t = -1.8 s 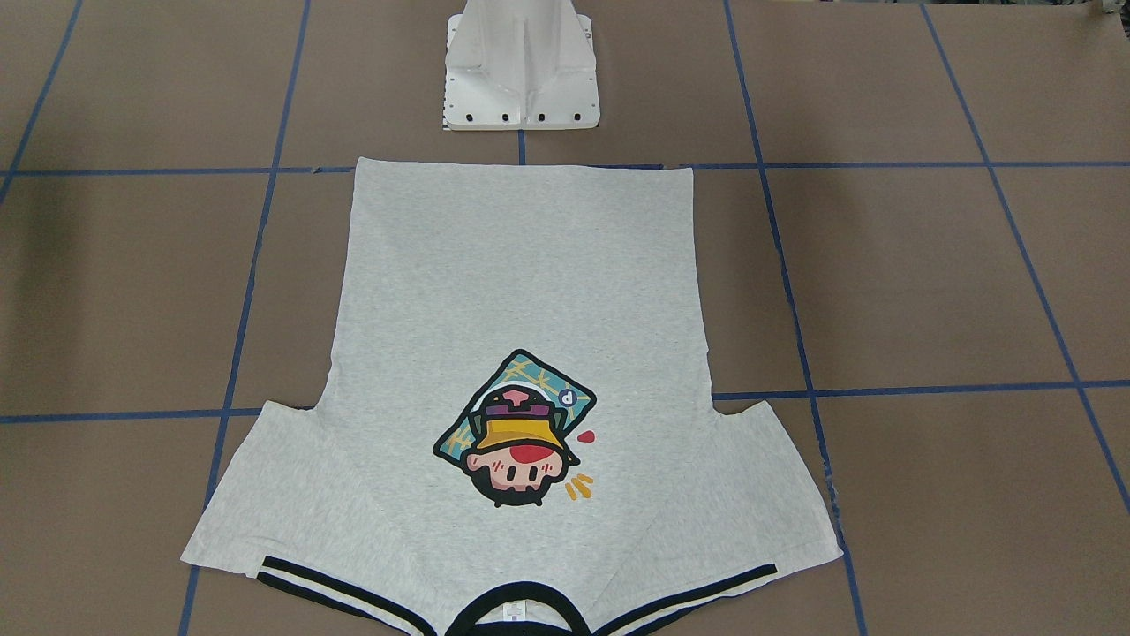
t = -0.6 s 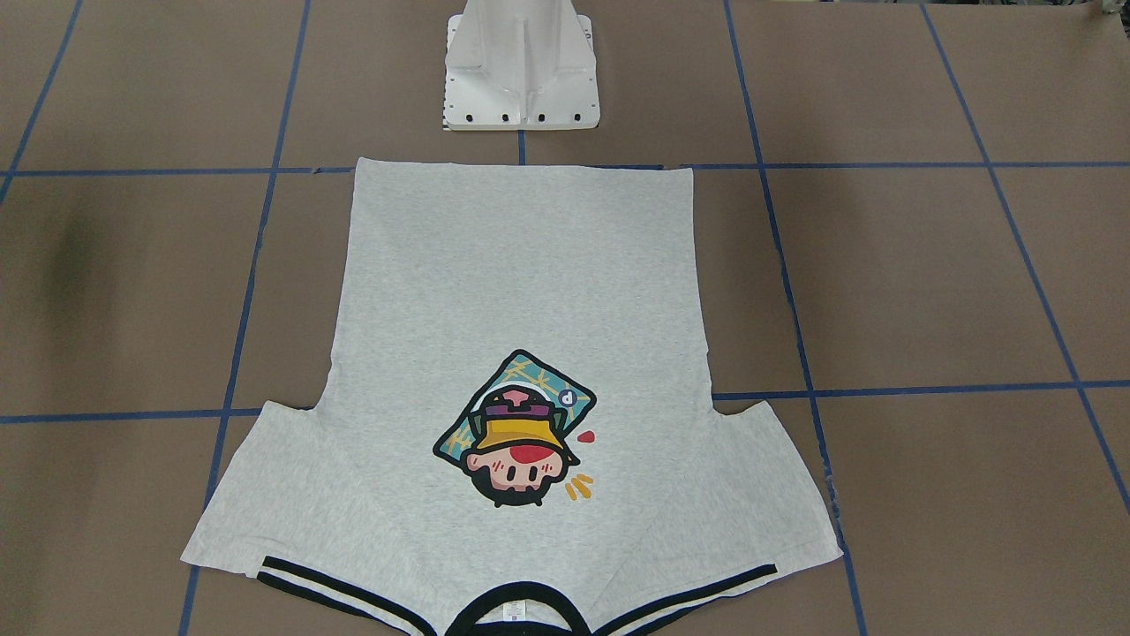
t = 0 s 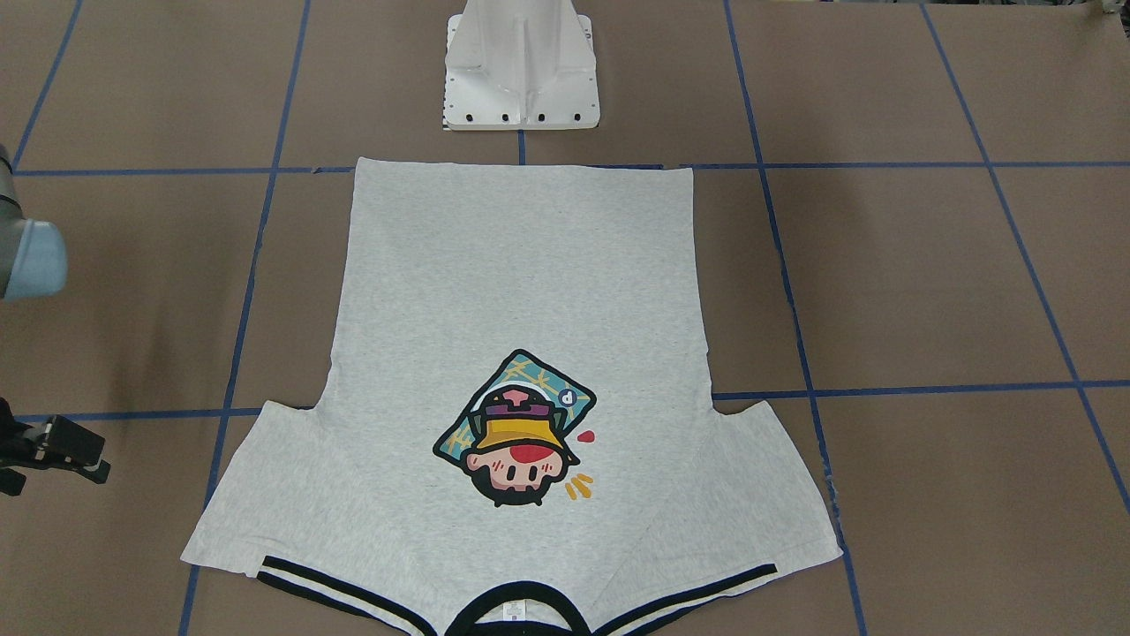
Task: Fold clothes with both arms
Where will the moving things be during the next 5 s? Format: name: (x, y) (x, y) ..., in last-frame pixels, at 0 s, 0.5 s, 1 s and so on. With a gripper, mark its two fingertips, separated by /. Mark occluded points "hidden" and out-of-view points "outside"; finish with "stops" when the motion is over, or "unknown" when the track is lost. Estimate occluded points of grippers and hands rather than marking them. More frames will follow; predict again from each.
robot's right gripper: (100, 473)/(22, 484) (179, 539)/(105, 544) (218, 554)/(150, 557) (214, 565)/(167, 564) (213, 570)/(176, 567) (205, 568)/(175, 566) (192, 565)/(191, 565) (308, 528)/(308, 528) (390, 544)/(389, 544) (381, 559)/(380, 558) (406, 559)/(363, 550)

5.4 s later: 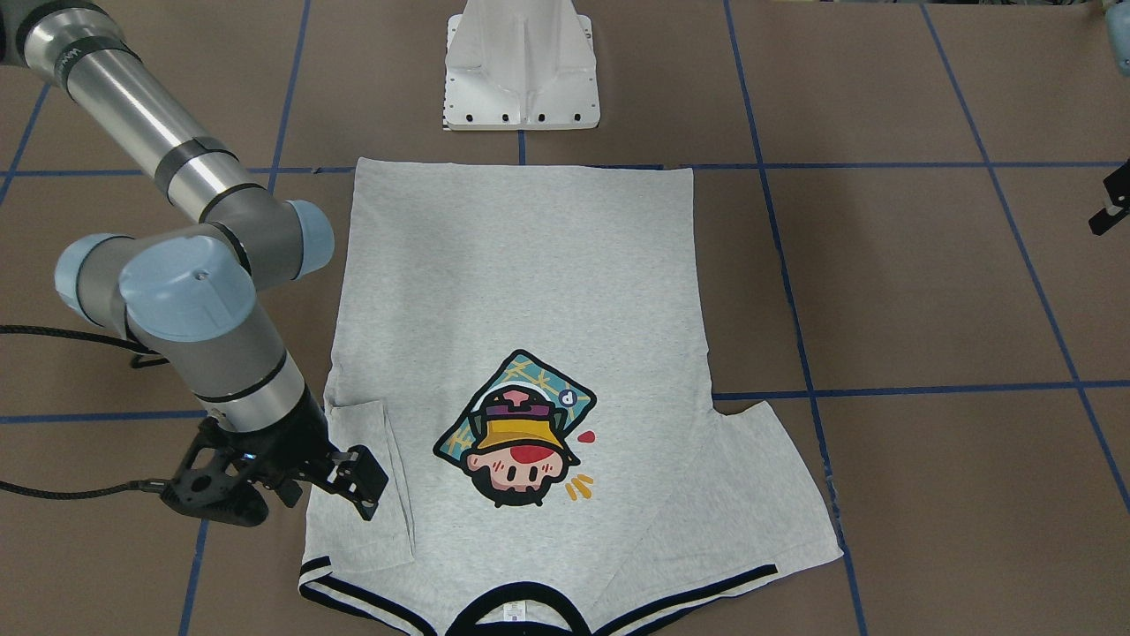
robot's left gripper: outside/(1095, 231) (1041, 368)/(976, 349) (966, 457)/(902, 440) (890, 533)/(831, 522) (857, 549)/(821, 544) (846, 551)/(818, 548) (832, 550)/(824, 549) (810, 558)/(810, 557) (705, 534)/(704, 534) (658, 535)/(658, 535) (653, 549)/(652, 549)
robot's right gripper: (372, 515)/(301, 503) (280, 408)/(217, 404) (242, 352)/(181, 352) (231, 349)/(170, 349) (217, 360)/(155, 358) (213, 362)/(151, 360) stops

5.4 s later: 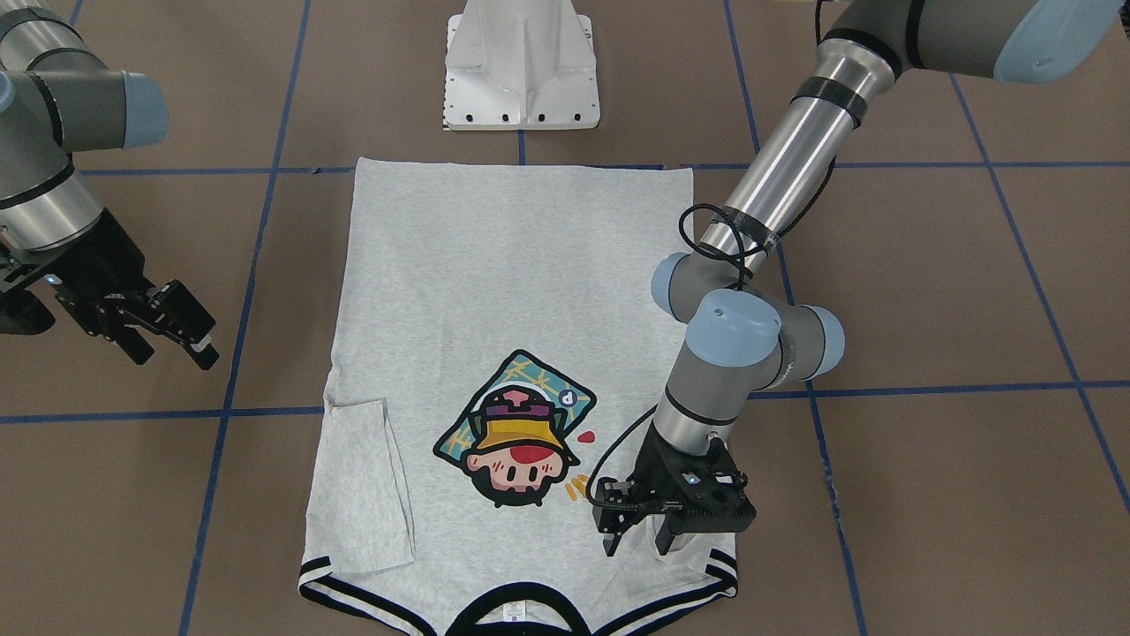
robot's left gripper: (652, 553)/(614, 553) (624, 496)/(571, 491) (648, 365)/(599, 350) (682, 263)/(635, 245) (707, 234)/(659, 216) stops
robot's right gripper: (211, 365)/(150, 361) (248, 355)/(193, 343) (343, 260)/(290, 244) (392, 189)/(347, 168) (394, 161)/(357, 139) (385, 164)/(352, 143) (382, 170)/(352, 150) (378, 175)/(351, 155) (376, 175)/(351, 157) (372, 174)/(354, 161) (368, 164)/(368, 163)

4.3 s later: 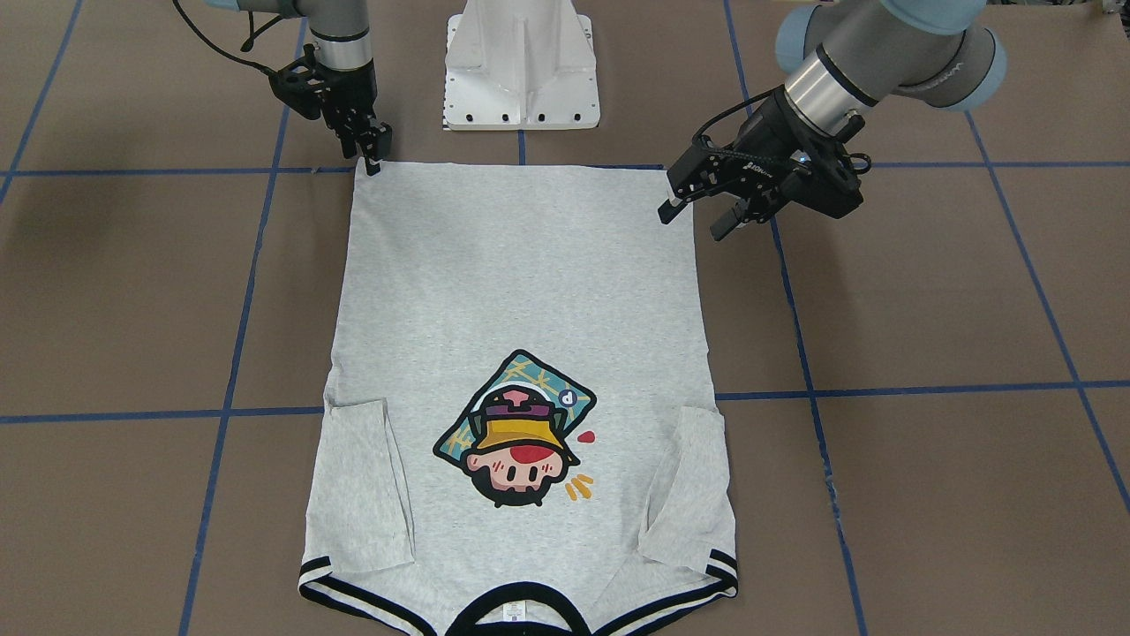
grey cartoon-print T-shirt: (521, 405) (521, 405) (521, 405) (521, 405) (521, 405) (521, 405) (521, 405) (521, 405) (521, 405) (522, 388) (524, 371)
robot's left gripper: (710, 237)/(662, 221) (710, 236)/(662, 219) (727, 227)/(681, 216) (711, 196)/(672, 199) (701, 179)/(661, 186) (714, 173)/(675, 183) (707, 178)/(671, 188) (698, 175)/(669, 182) (691, 174)/(672, 179) (676, 168)/(675, 168) (654, 120)/(653, 120)
robot's right gripper: (374, 175)/(351, 159) (368, 169)/(363, 165) (366, 160)/(366, 160) (364, 162)/(363, 161) (366, 162)/(365, 161) (363, 163)/(363, 163) (364, 163)/(363, 163) (364, 163)/(363, 162) (363, 163)/(362, 162) (363, 162)/(362, 162) (352, 142)/(351, 141)

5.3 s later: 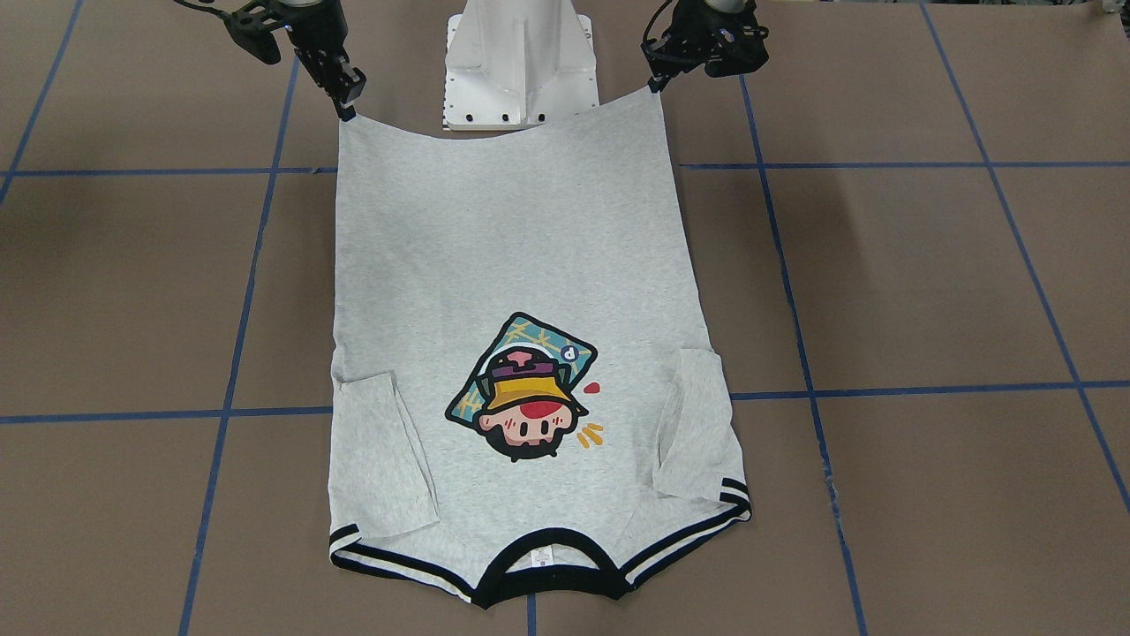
grey cartoon-print T-shirt: (524, 362) (525, 384) (528, 405) (532, 421) (536, 437) (539, 449) stops
robot's left gripper: (652, 93)/(651, 93) (675, 134)/(675, 134) (709, 250)/(708, 251) (739, 349)/(739, 349) (762, 426)/(762, 426) (763, 462)/(762, 462) (799, 484)/(781, 487) (831, 496)/(804, 500) (812, 484)/(787, 486) (808, 473)/(768, 472) (808, 472)/(768, 472)
robot's right gripper: (349, 121)/(348, 121) (349, 158)/(349, 158) (340, 273)/(339, 272) (317, 390)/(316, 390) (321, 464)/(319, 463) (327, 498)/(326, 498) (325, 521)/(311, 512) (324, 506)/(299, 490) (356, 411)/(328, 392) (367, 360)/(339, 339) (376, 346)/(349, 325)

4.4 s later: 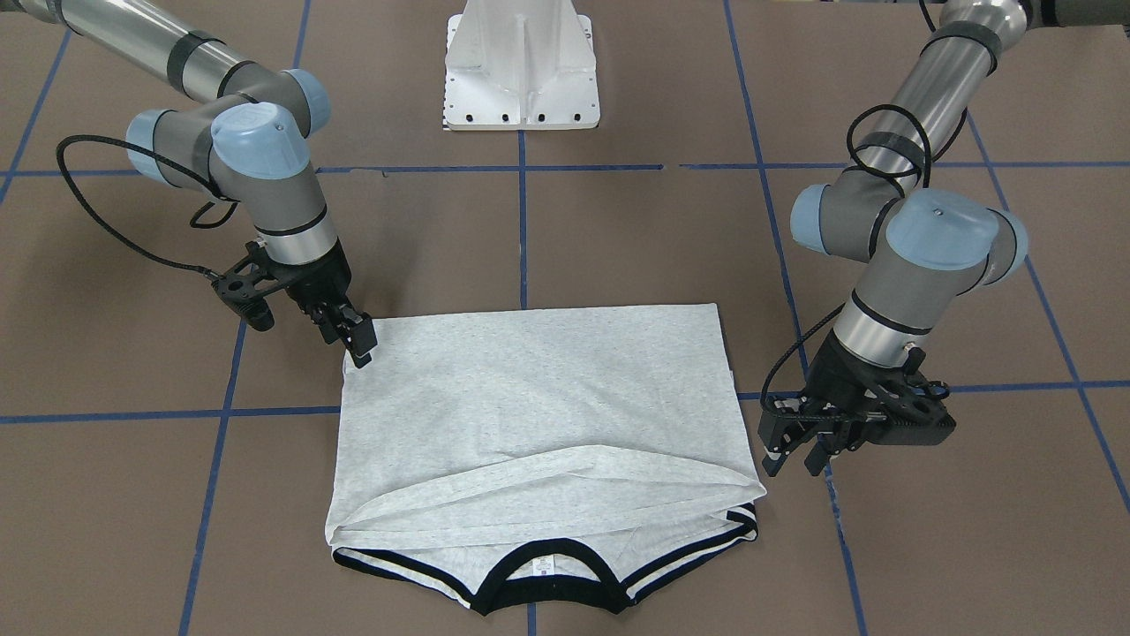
grey cartoon-print T-shirt: (539, 450) (539, 450) (539, 450) (539, 450) (507, 401) (473, 349) (456, 310) (444, 274) (433, 239) (429, 228) (429, 228)
robot's left gripper: (808, 473)/(768, 473) (808, 472)/(768, 472) (809, 473)/(770, 473) (810, 473)/(771, 473) (804, 471)/(766, 470) (773, 406)/(731, 402) (735, 294)/(678, 285) (694, 247)/(642, 248) (648, 215)/(601, 225) (634, 201)/(592, 216) (629, 205)/(597, 217)
robot's right gripper: (364, 365)/(336, 343) (376, 347)/(349, 326) (367, 343)/(349, 328) (352, 334)/(352, 334) (338, 282)/(338, 282) (353, 179)/(353, 179) (359, 87)/(359, 87) (358, 39)/(350, 35) (368, 111)/(331, 88) (342, 183)/(300, 153) (337, 195)/(296, 165)

